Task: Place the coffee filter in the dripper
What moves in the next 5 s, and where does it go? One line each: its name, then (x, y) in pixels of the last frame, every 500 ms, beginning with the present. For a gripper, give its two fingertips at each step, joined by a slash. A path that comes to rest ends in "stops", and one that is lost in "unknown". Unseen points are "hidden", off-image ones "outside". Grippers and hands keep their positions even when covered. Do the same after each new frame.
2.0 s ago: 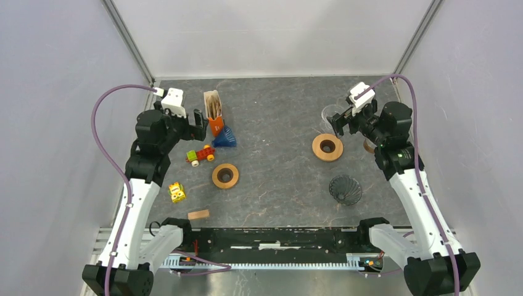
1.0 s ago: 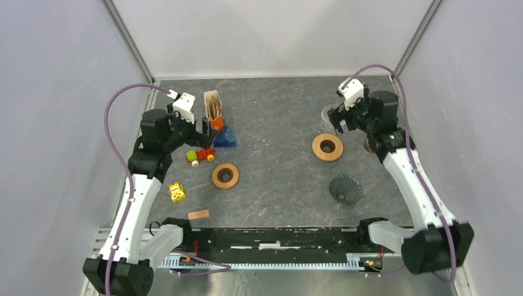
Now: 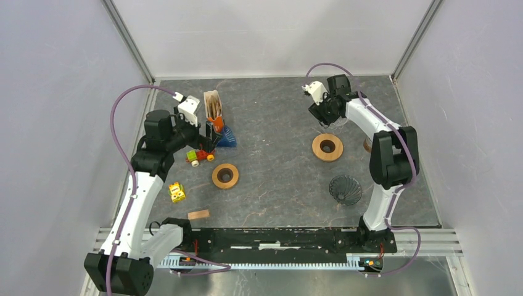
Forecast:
clear glass server: (332, 118) (332, 118) hidden hidden hidden (279, 159) stops
wooden ring stand: (327, 147) (325, 149) (320, 153) (322, 151) (322, 150) (322, 151) (322, 152) (320, 149) (306, 142) (282, 148) (281, 152)
robot's left gripper: (201, 125)/(221, 135) (201, 125)/(221, 135) (197, 124)/(218, 133) (194, 124)/(216, 132) (194, 124)/(216, 132) (196, 123)/(217, 132) (198, 122)/(219, 132) (199, 124)/(220, 133) (198, 123)/(219, 132) (187, 119)/(210, 125) (186, 119)/(209, 125)
robot's right gripper: (322, 124)/(330, 115) (323, 119)/(324, 118) (290, 147)/(290, 147) (277, 167)/(277, 167) (278, 181)/(279, 163) (297, 146)/(306, 128) (322, 148)/(334, 137) (324, 149)/(330, 143) (306, 130)/(312, 122) (283, 145)/(285, 136) (283, 149)/(285, 141)

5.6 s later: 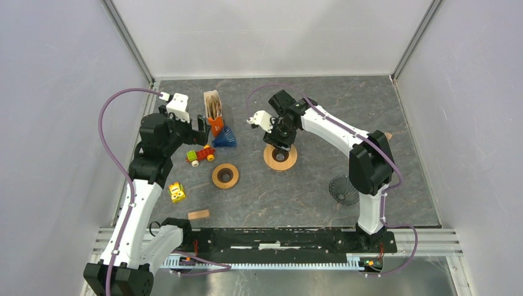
smoky ribbed dripper: (345, 190) (345, 190) (345, 190) (345, 190) (346, 191) (343, 190) (314, 154) (298, 147) (288, 150) (282, 152) (280, 151)
robot's left gripper: (186, 119)/(209, 125) (186, 119)/(209, 125) (198, 125)/(219, 134) (202, 125)/(222, 135) (202, 126)/(222, 136) (203, 127)/(222, 138) (220, 127)/(237, 141) (243, 137)/(256, 151) (249, 139)/(262, 154) (259, 139)/(271, 146) (268, 140)/(274, 143)
robot's right gripper: (281, 152)/(284, 141) (282, 148)/(288, 130) (332, 162)/(343, 144) (353, 188)/(363, 174) (350, 190)/(355, 183) (348, 183)/(348, 183) (323, 136)/(323, 136) (293, 140)/(293, 140) (289, 142)/(289, 142) stops

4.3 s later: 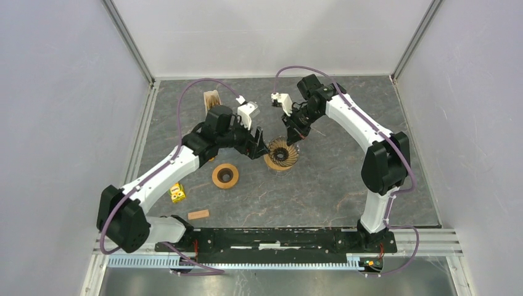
robot's left gripper: (256, 140)/(269, 150) (267, 140)/(274, 143) (271, 144)/(273, 144) stops
robot's right gripper: (288, 143)/(288, 143) (287, 142)/(287, 142) (286, 142)/(287, 142) (286, 144)/(291, 136) (291, 143)/(295, 135) (291, 144)/(292, 141) stops

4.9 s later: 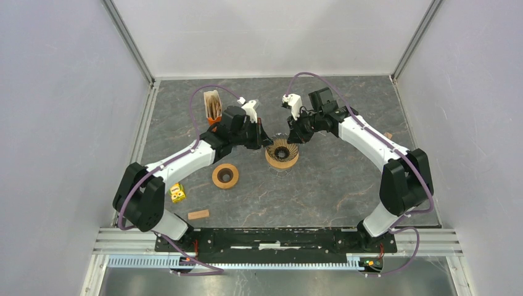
robot's left gripper: (272, 143)/(272, 143) (272, 144)/(272, 144) (271, 143)/(271, 143) (267, 144)/(270, 144) (261, 145)/(269, 146) (251, 143)/(267, 145) (218, 113)/(233, 113) (214, 106)/(224, 107) (210, 106)/(217, 106) stops
robot's right gripper: (288, 141)/(289, 140) (287, 141)/(288, 140) (286, 140)/(287, 139) (284, 139)/(285, 138) (281, 143)/(283, 140) (283, 149)/(287, 141) (285, 133)/(291, 123) (292, 127)/(298, 116) (297, 128)/(303, 117) (301, 130)/(307, 120) (303, 131)/(310, 121)

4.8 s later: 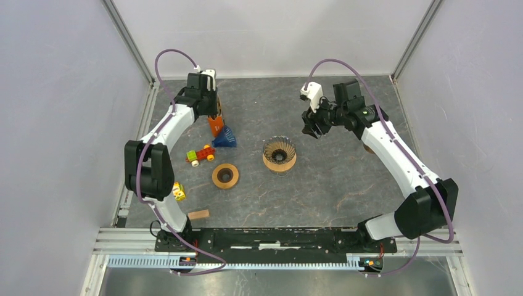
robot's left gripper: (211, 110)/(216, 110) (213, 111)/(215, 111) (213, 111)/(213, 111) (211, 103)/(211, 103) (210, 104)/(215, 104) (212, 107)/(215, 107) (213, 95)/(217, 95) (213, 95)/(216, 95) stops

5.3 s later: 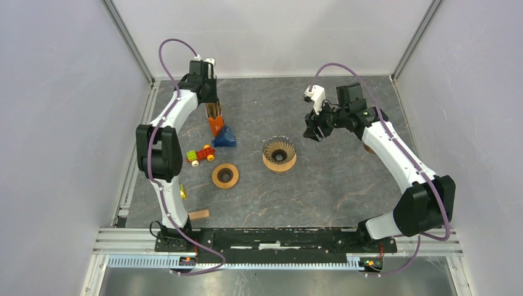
robot's left gripper: (212, 99)/(215, 99) (212, 96)/(215, 95) (213, 98)/(215, 98) (214, 97)/(214, 97) (211, 91)/(211, 91) (211, 100)/(214, 100) (206, 96)/(219, 96) (201, 88)/(218, 88) (205, 94)/(215, 93) (207, 97)/(213, 97) (209, 101)/(214, 101)

